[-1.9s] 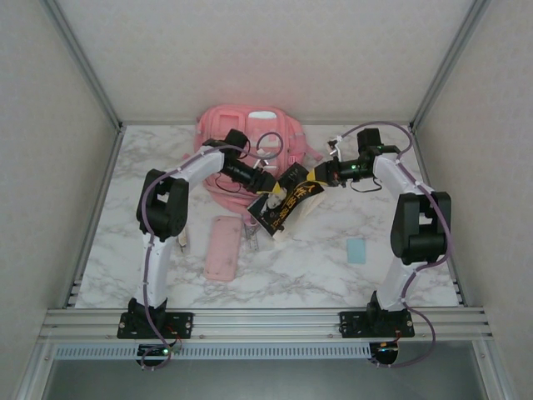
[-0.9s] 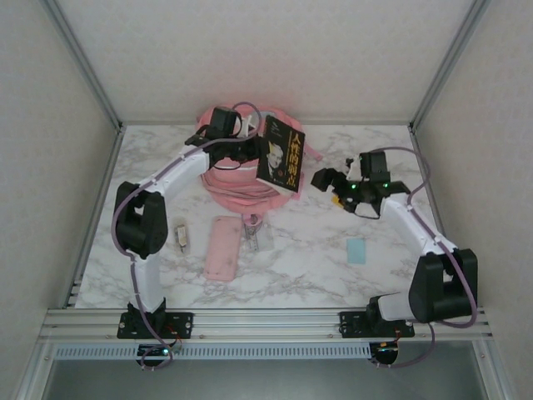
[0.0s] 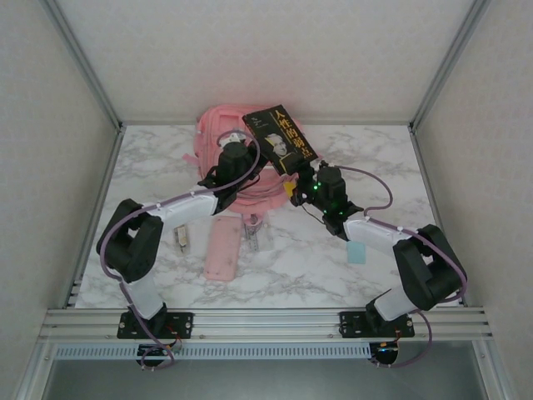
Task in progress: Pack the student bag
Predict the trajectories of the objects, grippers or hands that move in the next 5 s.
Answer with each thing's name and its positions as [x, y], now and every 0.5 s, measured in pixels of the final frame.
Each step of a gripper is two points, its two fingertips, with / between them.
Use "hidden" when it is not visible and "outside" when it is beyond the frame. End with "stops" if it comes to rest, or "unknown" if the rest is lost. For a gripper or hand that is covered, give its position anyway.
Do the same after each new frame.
black book with yellow lettering: [280, 140] [295, 150] [339, 157] [361, 165] [361, 171] [348, 176] [313, 181] hidden hidden hidden hidden
pink backpack: [250, 158] [250, 158] [250, 158] [250, 158] [249, 158] [251, 157] [253, 158] [255, 159] [257, 160] [259, 161] [263, 162]
left gripper: [268, 148]/[271, 152] [276, 148]/[278, 153] [281, 162]/[280, 167] [279, 177]/[274, 181] [276, 178]/[271, 181] [270, 152]/[268, 155] [273, 134]/[271, 137] [278, 131]/[276, 135] [281, 129]/[278, 133] [283, 128]/[278, 134] [284, 129]/[275, 140]
right gripper: [303, 168]/[286, 185] [308, 169]/[303, 175] [348, 177]/[344, 182] [371, 186]/[366, 191] [372, 191]/[367, 196] [362, 193]/[357, 198] [331, 194]/[326, 199] [304, 187]/[299, 191] [287, 175]/[283, 180] [281, 172]/[277, 177] [290, 182]/[288, 189]

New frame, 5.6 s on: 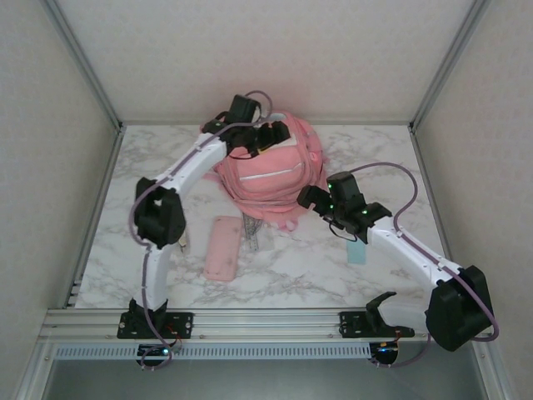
pink backpack: [266, 164] [267, 163] [269, 162] [272, 160] [276, 158] stops
left gripper: [286, 131]/[271, 148] [235, 151]/[227, 161] [227, 161]/[224, 166] [235, 164]/[233, 168] [241, 167]/[239, 171] [246, 169]/[244, 172] [248, 170]/[246, 173] [248, 170]/[245, 173] [247, 170]/[245, 173] [250, 170]/[247, 174] [253, 171]/[250, 174]
right gripper: [301, 194]/[300, 202] [284, 200]/[282, 207] [288, 201]/[286, 206] [308, 187]/[306, 192] [272, 193]/[271, 201] [249, 195]/[248, 204] [247, 187]/[248, 200] [253, 186]/[254, 201] [264, 192]/[262, 208] [261, 193]/[259, 207] [255, 192]/[254, 204]

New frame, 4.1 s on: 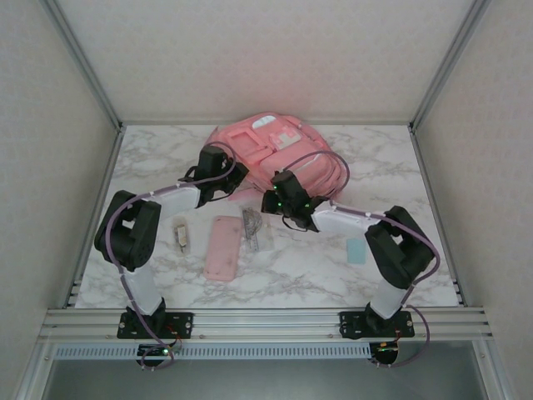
left gripper: [247, 170]/[245, 173] [250, 170]/[248, 174] [253, 171]/[251, 174] [256, 171]/[253, 174] [259, 171]/[256, 175] [260, 172]/[257, 176] [258, 171]/[253, 179] [256, 170]/[249, 183] [266, 181]/[253, 200] [272, 190]/[267, 196] [270, 183]/[267, 188]
right gripper: [266, 193]/[263, 209] [260, 192]/[258, 206] [254, 192]/[253, 203] [260, 190]/[259, 204] [266, 189]/[264, 204] [271, 189]/[269, 205] [276, 195]/[276, 209] [282, 200]/[283, 213] [282, 207]/[285, 220] [285, 209]/[288, 222] [284, 205]/[286, 217]

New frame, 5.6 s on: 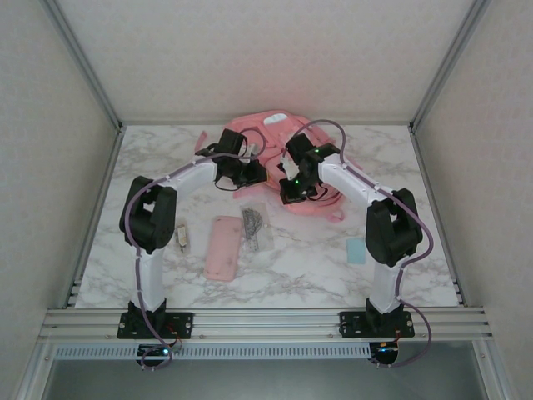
pink backpack: [285, 161] [282, 162] [281, 162] [279, 161] [278, 160] [275, 159] [271, 159] [269, 159] [269, 158] [266, 158] [262, 158]
clear ruler set: [257, 228] [257, 228] [257, 228] [257, 228] [257, 228] [257, 228] [257, 228] [253, 229] [248, 229] stops
left gripper: [267, 175]/[265, 179] [242, 173]/[222, 193] [266, 191]/[257, 206] [261, 187]/[254, 198] [256, 183]/[251, 191] [255, 181]/[246, 195] [257, 182]/[240, 208] [252, 187]/[240, 207] [246, 193]/[241, 201] [242, 193]/[238, 198] [239, 192]/[235, 196]
right gripper: [284, 196]/[286, 202] [273, 202]/[277, 212] [268, 202]/[270, 212] [281, 203]/[284, 213] [294, 205]/[298, 213] [289, 203]/[293, 211] [272, 198]/[276, 206] [279, 201]/[283, 206] [292, 204]/[296, 208] [305, 191]/[308, 194] [317, 173]/[321, 177]

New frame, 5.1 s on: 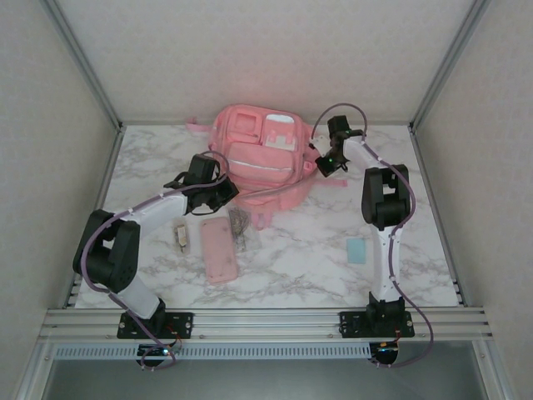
pink backpack: [261, 157] [255, 157] [248, 156] stops
left gripper: [238, 192]/[235, 196] [221, 185]/[218, 190] [204, 179]/[201, 183] [197, 176]/[194, 180] stops
right gripper: [320, 169]/[323, 173] [307, 165]/[310, 169] [294, 160]/[297, 165] [282, 167]/[286, 171] [276, 174]/[280, 178] [276, 172]/[280, 176] [274, 171]/[279, 176] [273, 166]/[278, 172] [272, 164]/[278, 170] [272, 172]/[282, 176] [274, 171]/[281, 175]

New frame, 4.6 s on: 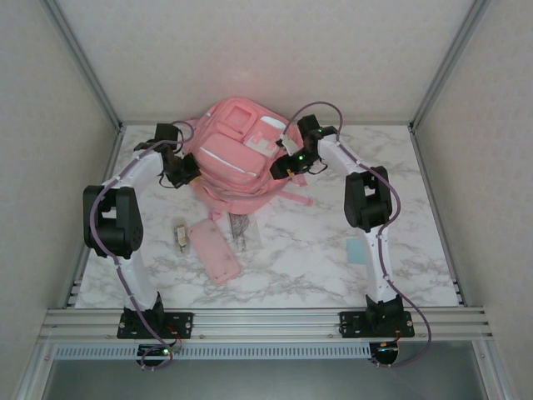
pink backpack: [245, 155] [245, 155] [245, 155] [259, 159] [269, 161] [271, 162] [274, 163] [281, 162] [288, 161] stops
left gripper: [200, 175]/[197, 179] [200, 175]/[197, 179] [201, 176]/[198, 180] [214, 172]/[210, 176] [225, 176]/[218, 182] [230, 186]/[218, 195] [236, 197]/[217, 209] [249, 194]/[238, 202] [261, 191]/[258, 196] [266, 193]/[262, 198] [270, 196]/[267, 200]
right gripper: [272, 173]/[282, 177] [275, 170]/[281, 175] [279, 169]/[283, 173] [282, 181]/[286, 185] [281, 191]/[285, 195] [278, 193]/[282, 198] [275, 195]/[278, 201] [269, 195]/[273, 202] [263, 195]/[268, 203] [273, 193]/[278, 201] [283, 192]/[287, 198]

